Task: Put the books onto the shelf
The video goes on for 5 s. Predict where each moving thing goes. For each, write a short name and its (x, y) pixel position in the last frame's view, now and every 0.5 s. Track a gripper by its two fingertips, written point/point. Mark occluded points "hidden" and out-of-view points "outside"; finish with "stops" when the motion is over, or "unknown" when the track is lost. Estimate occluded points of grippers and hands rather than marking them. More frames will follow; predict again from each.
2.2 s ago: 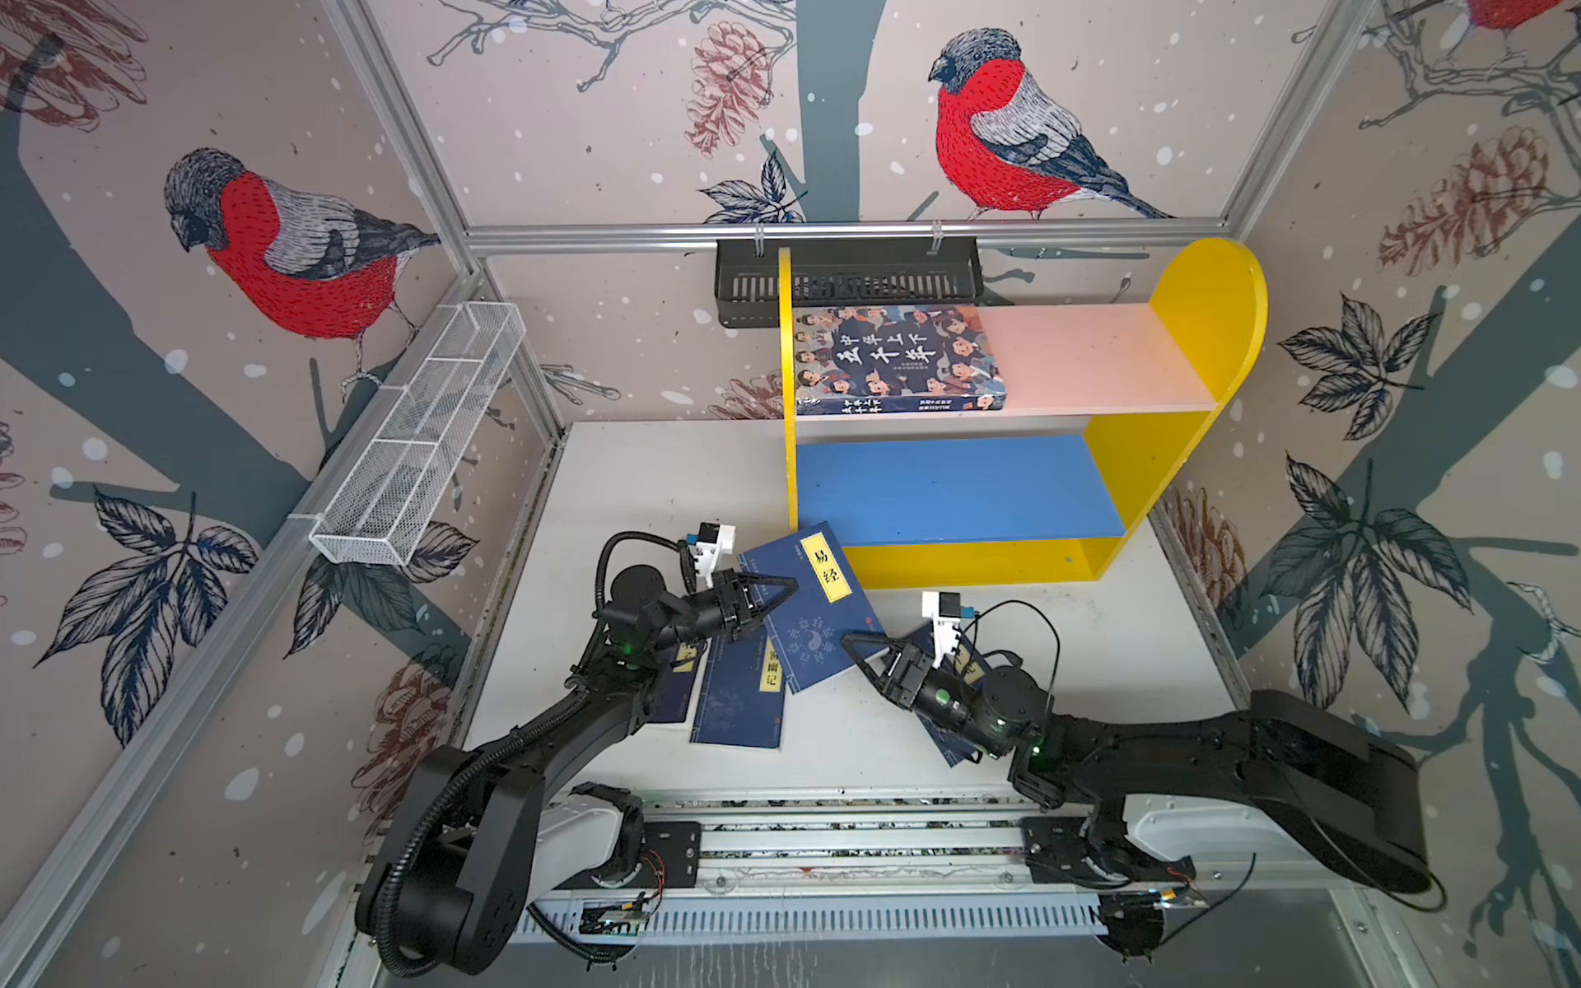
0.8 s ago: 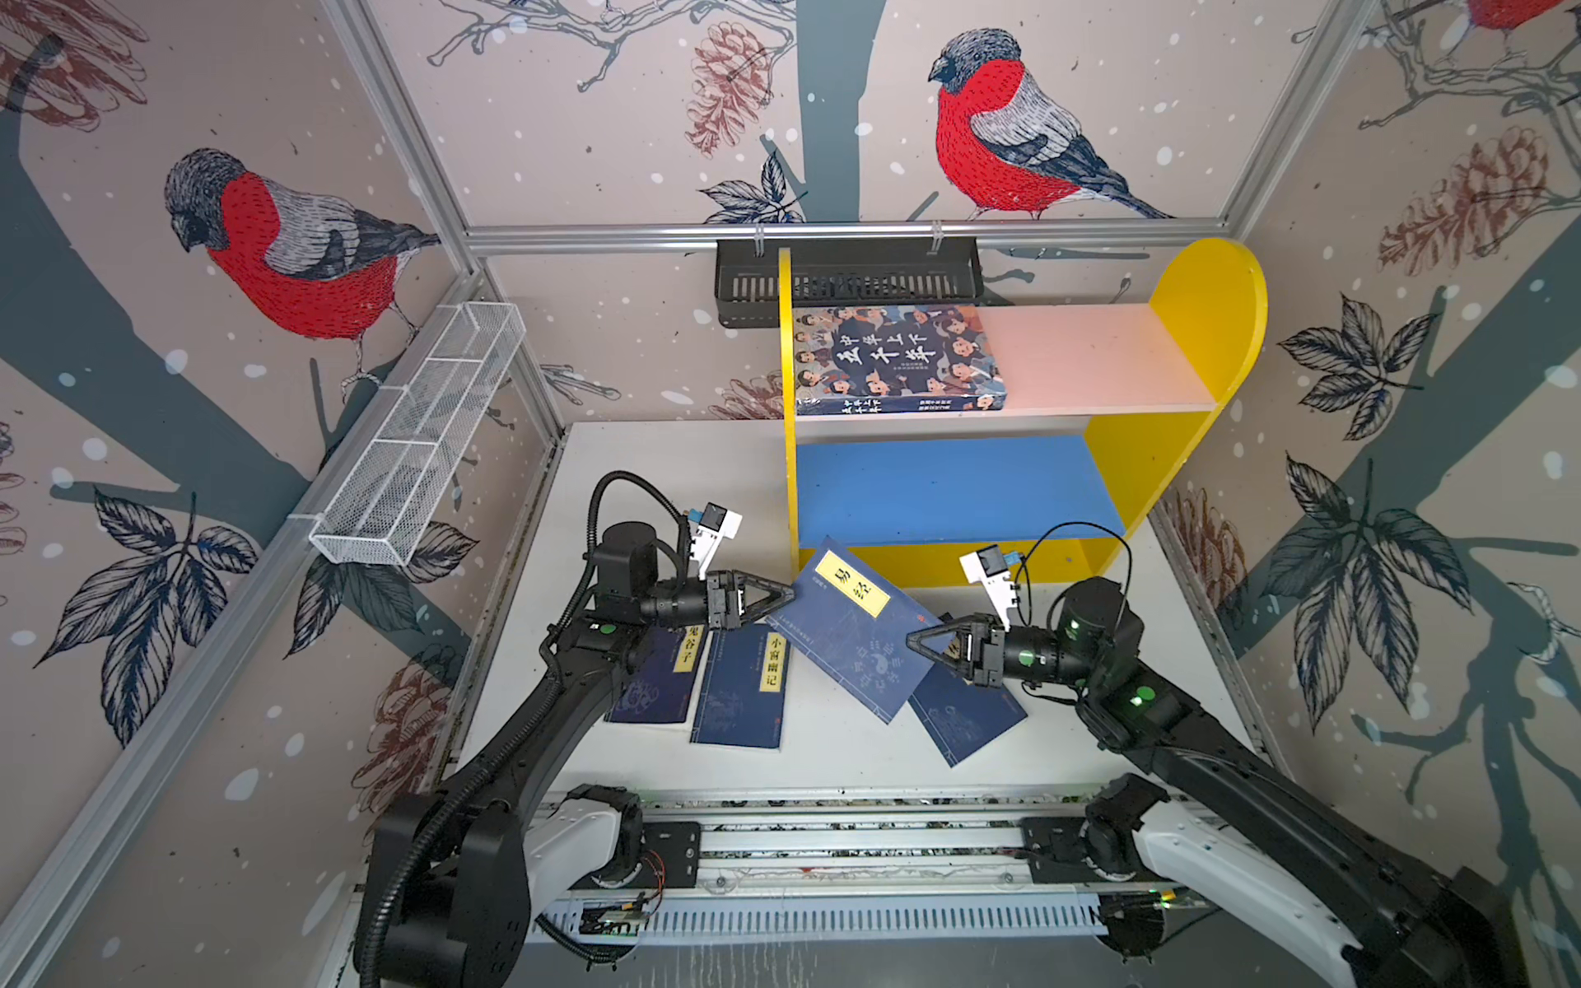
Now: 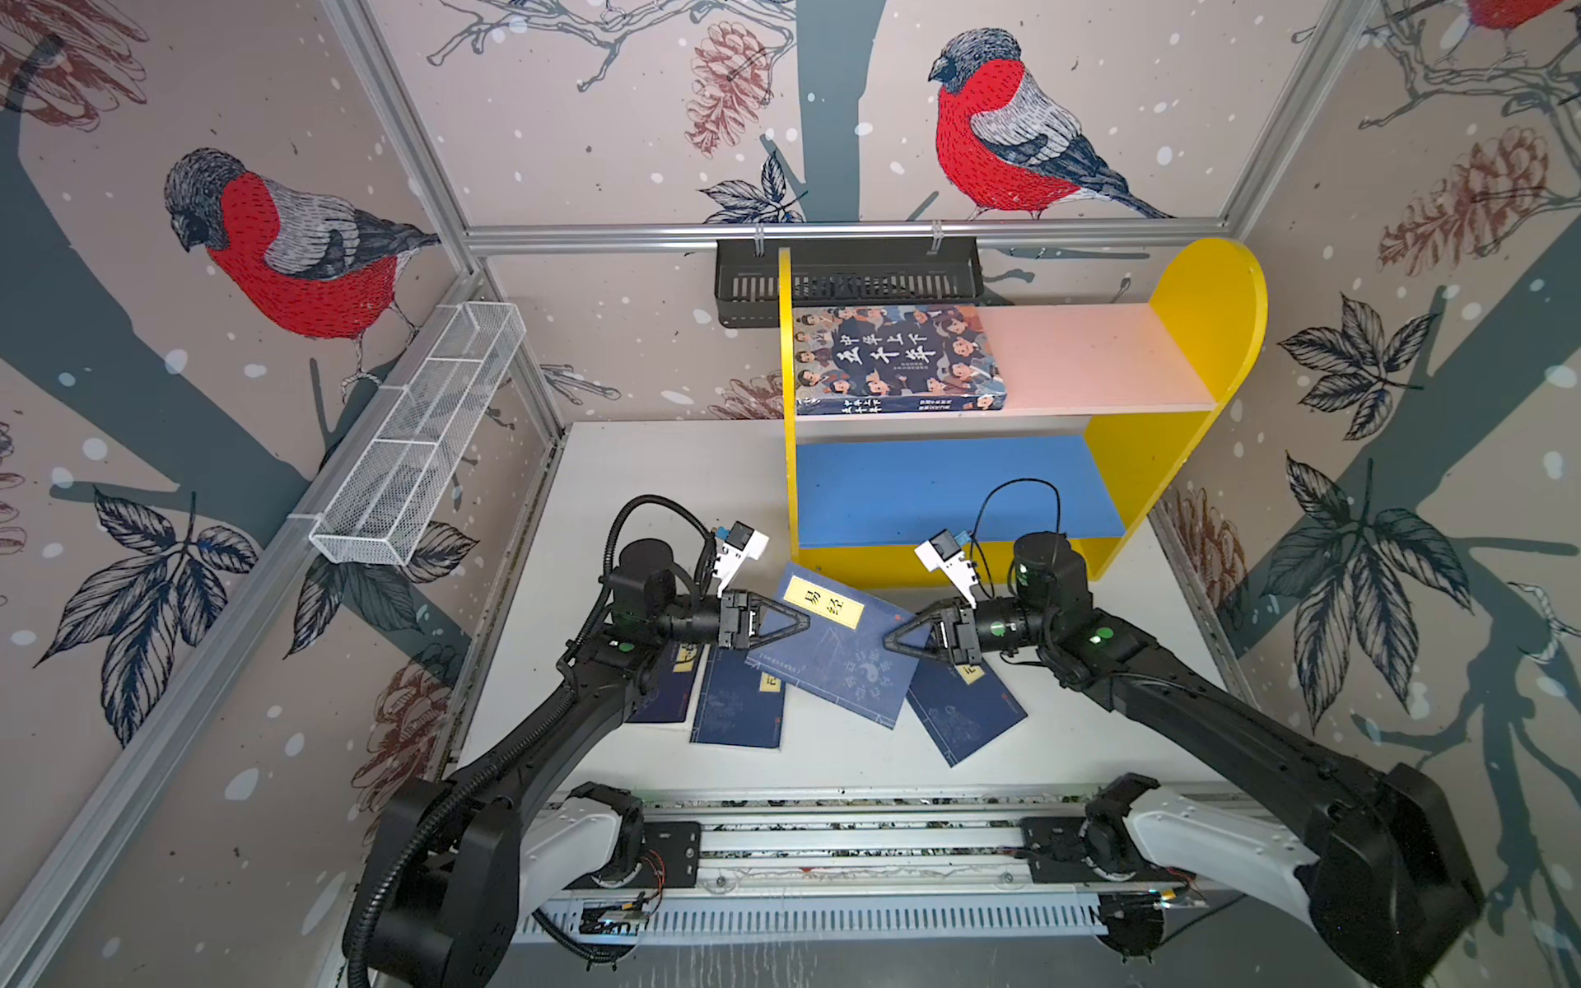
blue book with short yellow title: (840, 645) (831, 608) (825, 582) (830, 573) (869, 536) (893, 515) (876, 500) stops
robot's left gripper: (807, 621)/(807, 621) (798, 583)/(798, 582) (794, 575)/(795, 574) (792, 574)/(793, 571) (772, 573)/(782, 562) (767, 572)/(778, 562) (765, 570)/(777, 560) (764, 572)/(777, 562) (764, 575)/(777, 565) (764, 575)/(777, 566) (756, 564)/(774, 557)
robot's right gripper: (886, 640)/(887, 635) (902, 644)/(902, 641) (879, 642)/(879, 640) (881, 623)/(881, 623) (924, 578)/(925, 578) (938, 554)/(940, 555) (921, 536)/(921, 537) (914, 530)/(915, 531) (913, 529)/(914, 531) (912, 525)/(916, 530) (914, 514)/(929, 527)

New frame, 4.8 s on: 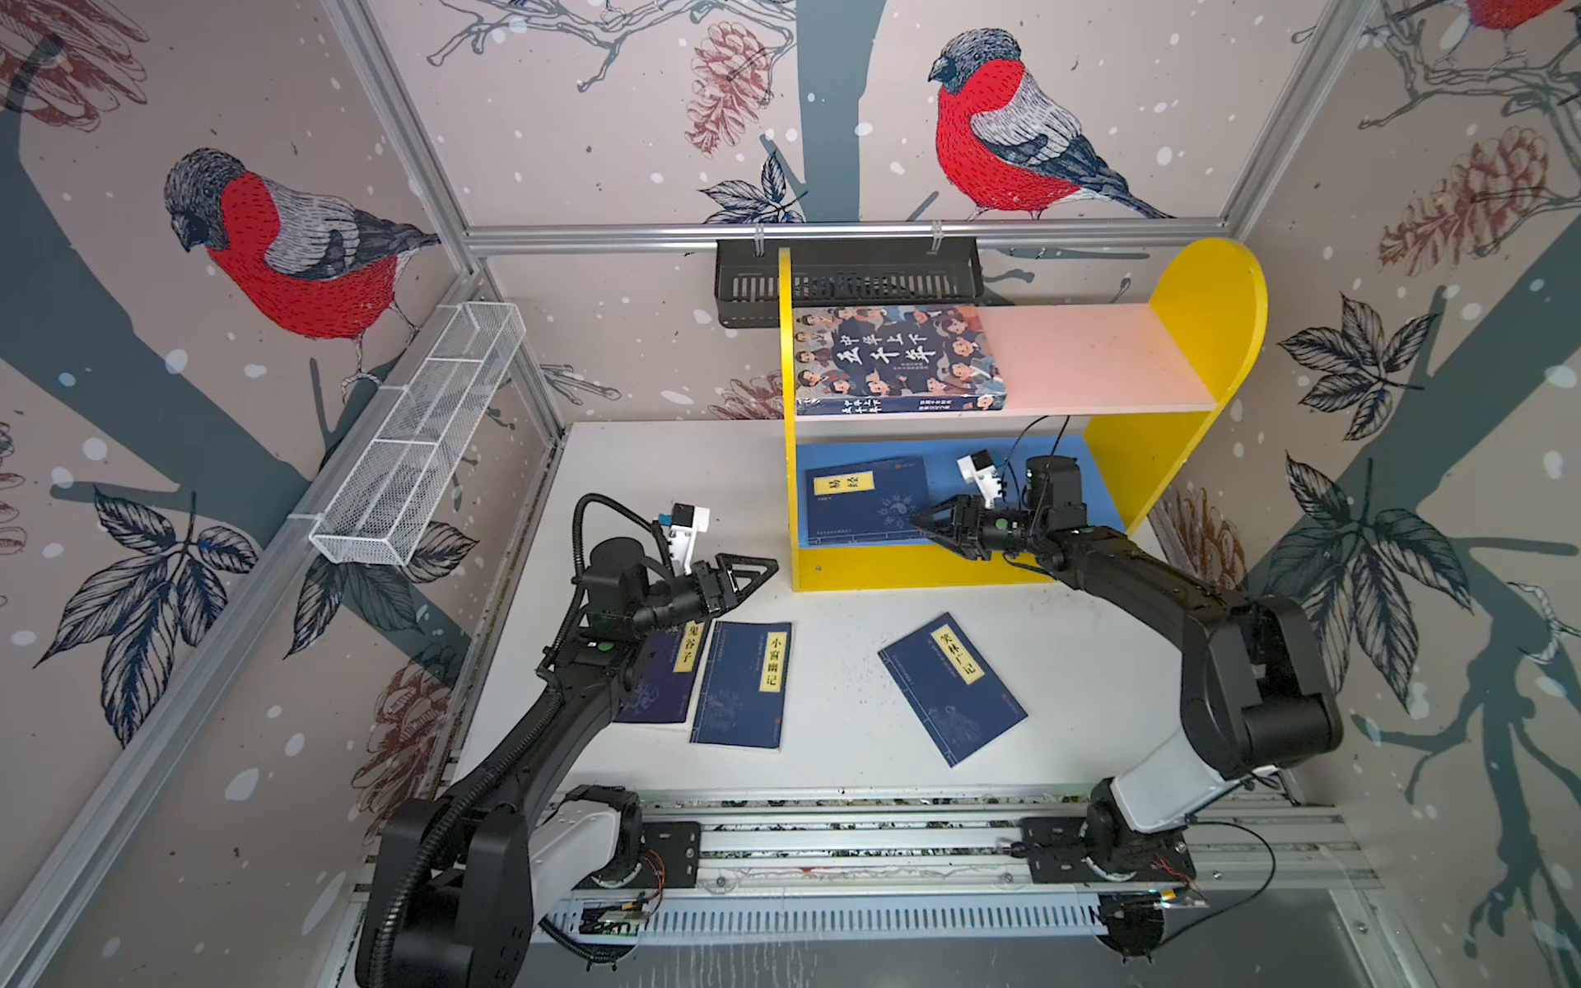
robot's left gripper: (761, 575)/(776, 565) (743, 537)/(770, 539) (736, 550)/(766, 564) (739, 557)/(768, 570) (744, 556)/(773, 567) (751, 581)/(777, 580) (775, 618)/(794, 607) (789, 631)/(808, 620) (796, 640)/(817, 628) stops
robot's right gripper: (912, 520)/(922, 531) (924, 510)/(946, 522) (907, 500)/(929, 511) (894, 498)/(916, 508) (910, 498)/(937, 510) (934, 544)/(964, 551) (971, 650)/(1010, 669) (984, 706)/(1028, 736) (957, 716)/(995, 745) (935, 697)/(972, 722) (977, 635)/(1025, 658)

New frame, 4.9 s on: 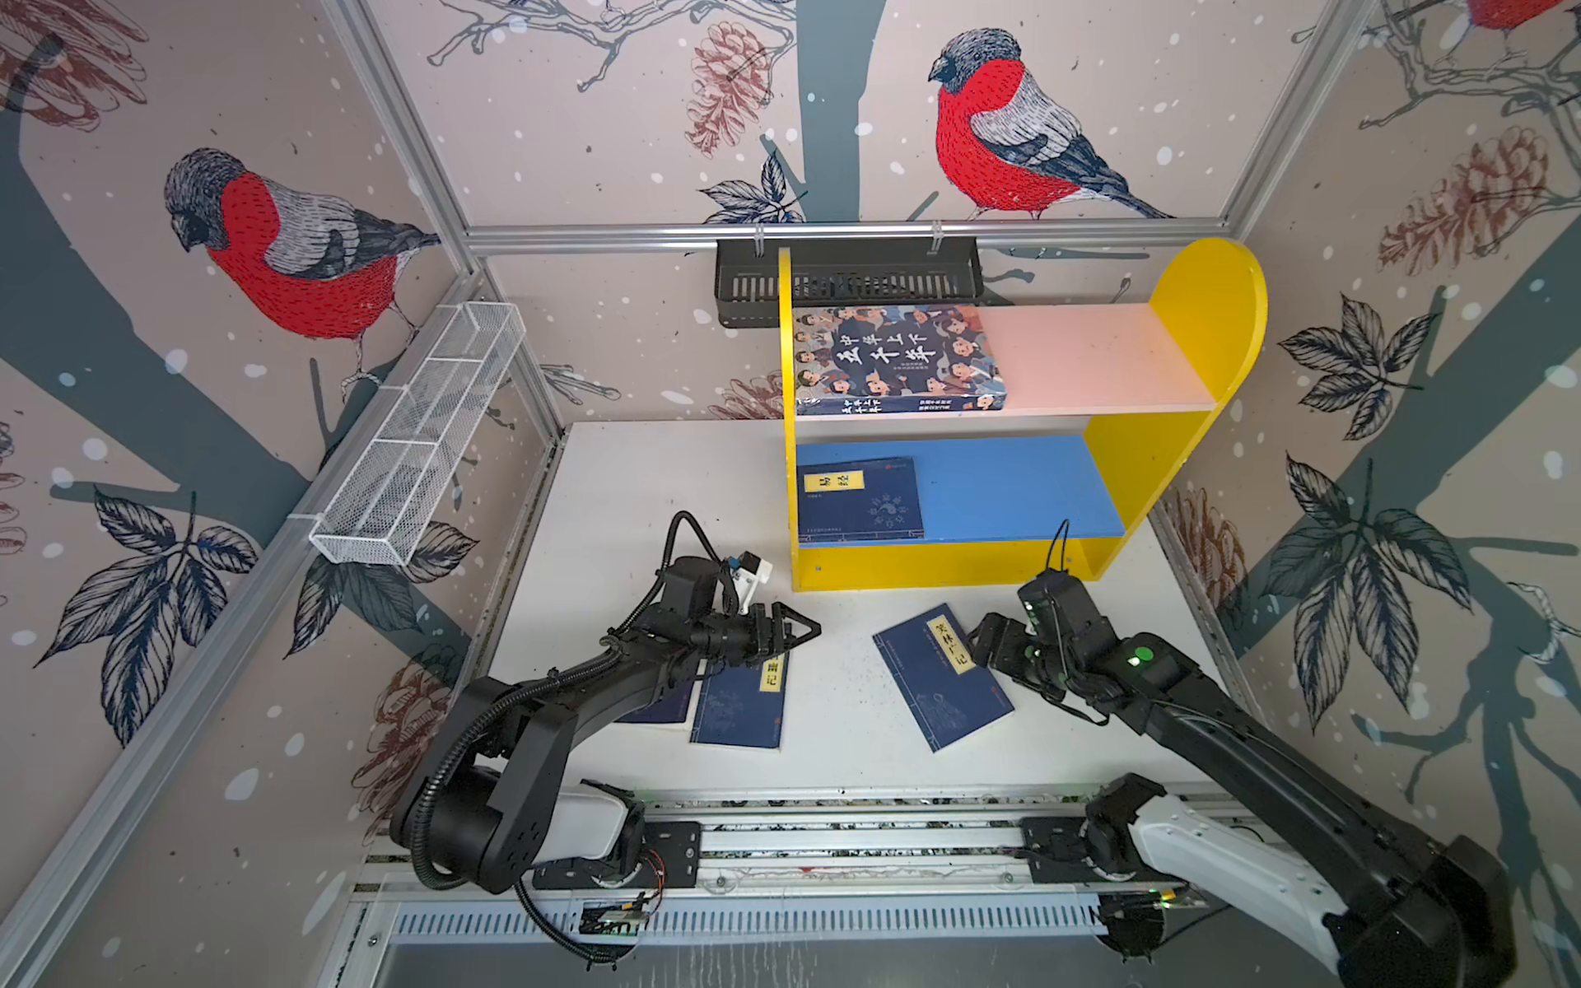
blue book with long yellow title: (941, 677) (941, 677) (939, 677) (921, 674) (916, 674) (910, 673) (903, 672) (904, 671) (906, 670) (907, 667) (907, 649)
robot's left gripper: (798, 641)/(819, 630) (814, 653)/(837, 648) (824, 655)/(847, 652) (847, 675)/(871, 676) (848, 685)/(873, 684) (848, 689)/(873, 686) (850, 688)/(875, 686) (859, 688)/(882, 686) (862, 688)/(885, 686) (860, 688)/(884, 686) (853, 651)/(877, 661)
robot's right gripper: (968, 641)/(1016, 664) (973, 645)/(1017, 667) (949, 668)/(991, 686) (944, 664)/(984, 681) (939, 668)/(976, 684) (914, 684)/(948, 693) (929, 677)/(963, 691) (917, 677)/(944, 690) (919, 673)/(934, 681) (925, 677)/(928, 679) (929, 658)/(931, 659)

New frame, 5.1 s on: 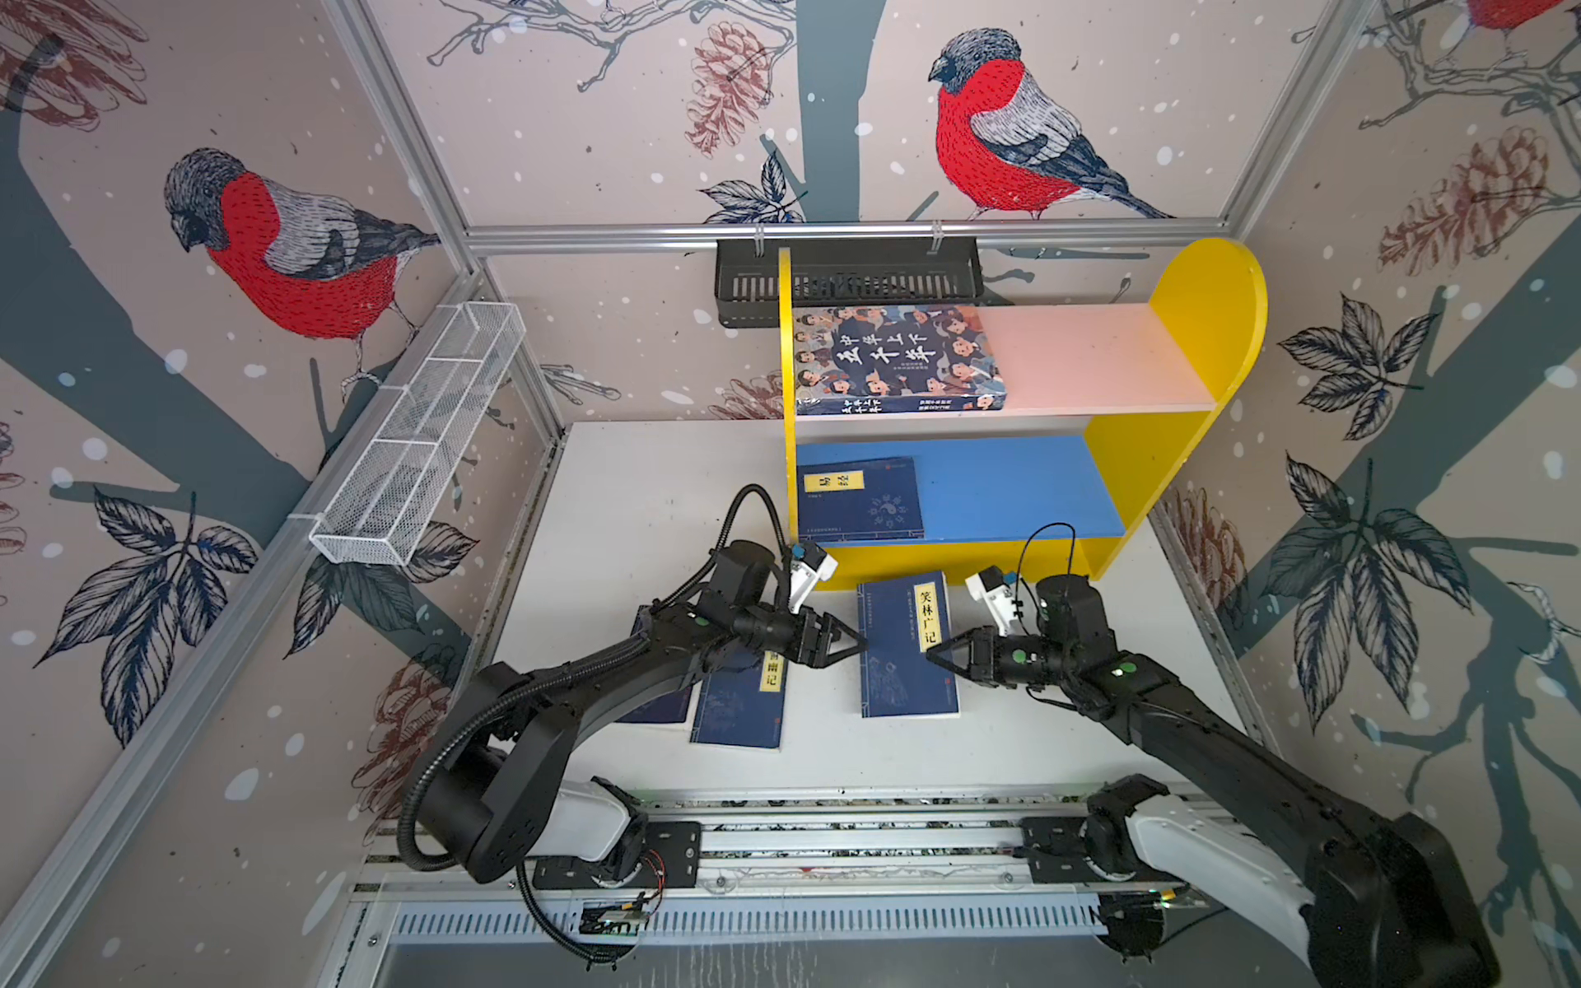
blue book with long yellow title: (907, 645) (884, 645) (874, 642) (862, 635) (832, 605) (807, 581) (804, 574) (801, 574) (818, 570) (842, 593) (845, 628)
robot's left gripper: (841, 635)/(865, 644) (833, 643)/(850, 646) (839, 635)/(847, 634) (836, 616)/(837, 616) (806, 586)/(808, 586) (778, 568)/(779, 566) (776, 560)/(777, 558) (776, 564)/(776, 562) (774, 578)/(778, 567) (761, 576)/(777, 581) (779, 606)/(784, 608)
robot's right gripper: (928, 655)/(930, 655) (910, 652)/(912, 652) (896, 650)/(897, 650) (887, 642)/(897, 640) (928, 611)/(947, 615) (885, 636)/(895, 639) (844, 625)/(856, 628) (833, 605)/(835, 607) (844, 597)/(845, 597) (897, 611)/(898, 610) (894, 640)/(895, 639)

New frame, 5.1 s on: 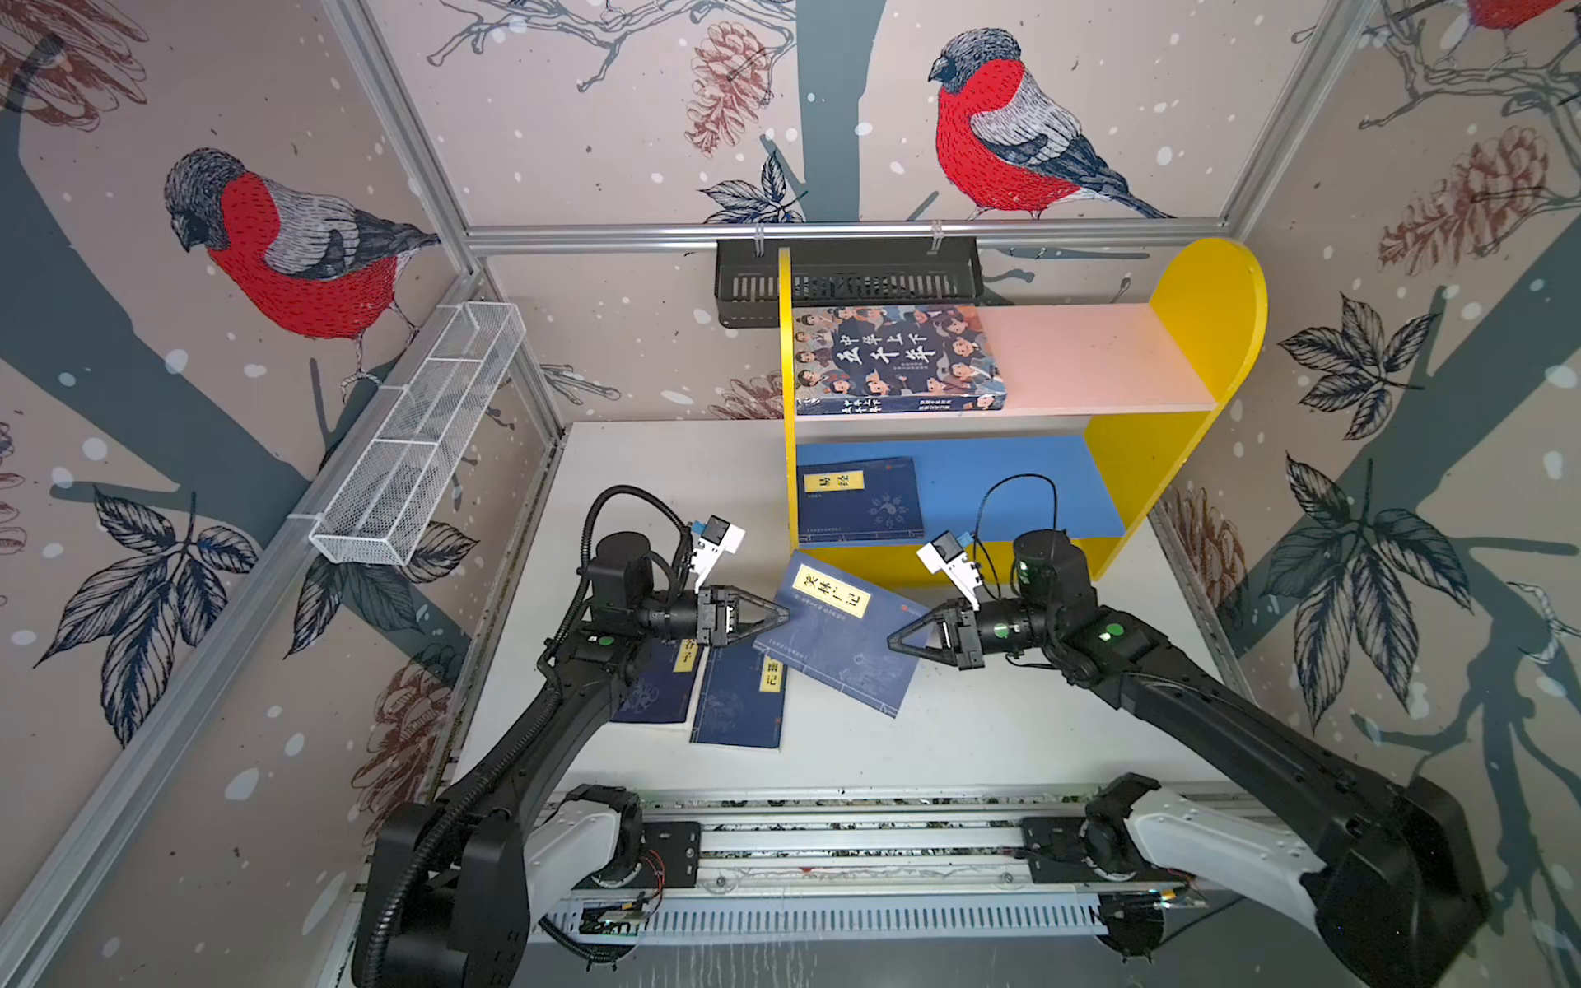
blue book with long yellow title: (842, 632) (831, 626) (826, 610) (827, 593) (827, 588) (842, 571) (903, 535) (903, 507) (887, 498) (876, 496) (867, 496)
robot's left gripper: (785, 613)/(787, 616) (794, 620)/(794, 620) (793, 603)/(794, 603) (794, 591)/(794, 590) (793, 588)/(793, 587) (788, 586)/(794, 580) (776, 582)/(791, 582) stops
robot's right gripper: (889, 642)/(890, 641) (877, 640)/(877, 638) (898, 642)/(906, 638) (890, 645)/(894, 643) (879, 626)/(880, 626) (895, 608)/(895, 608) (953, 570)/(954, 571) (946, 535)/(948, 536) (930, 522)/(931, 524) (916, 517)/(917, 519) (909, 512)/(916, 519)

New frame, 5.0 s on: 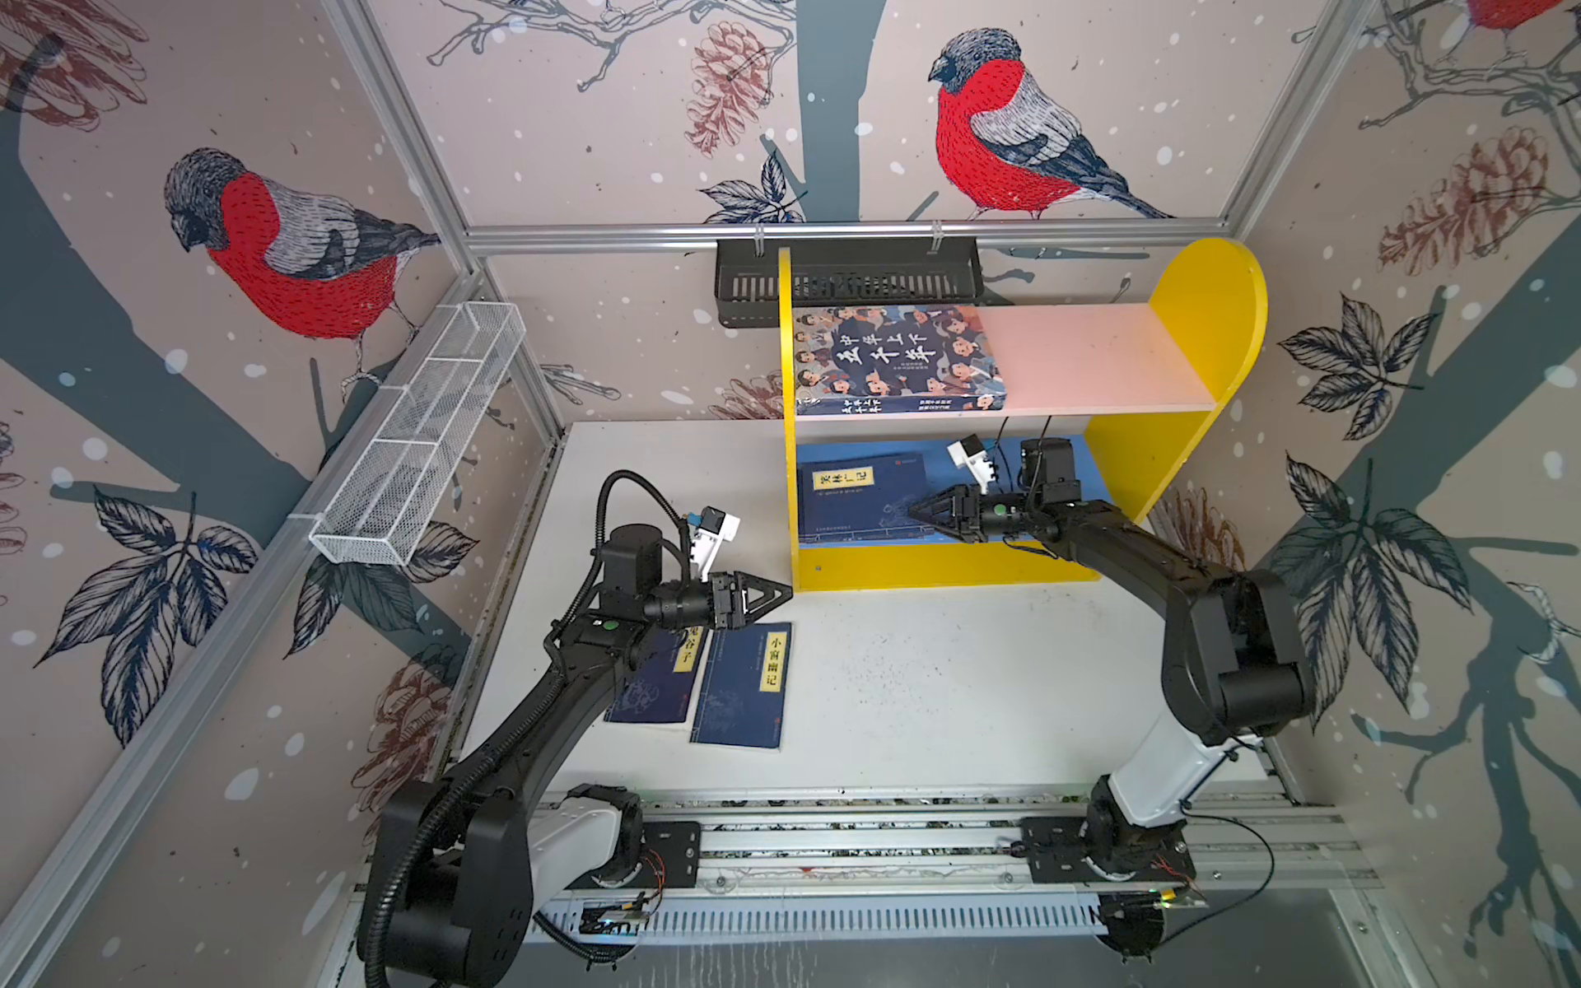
robot's left gripper: (774, 592)/(790, 592) (766, 580)/(787, 584) (747, 565)/(776, 578) stops
robot's right gripper: (909, 512)/(916, 519) (915, 501)/(936, 509) (910, 504)/(933, 510) (902, 510)/(926, 515) (895, 508)/(920, 512) (905, 503)/(933, 507) (930, 524)/(952, 526) (927, 542)/(949, 541) stops

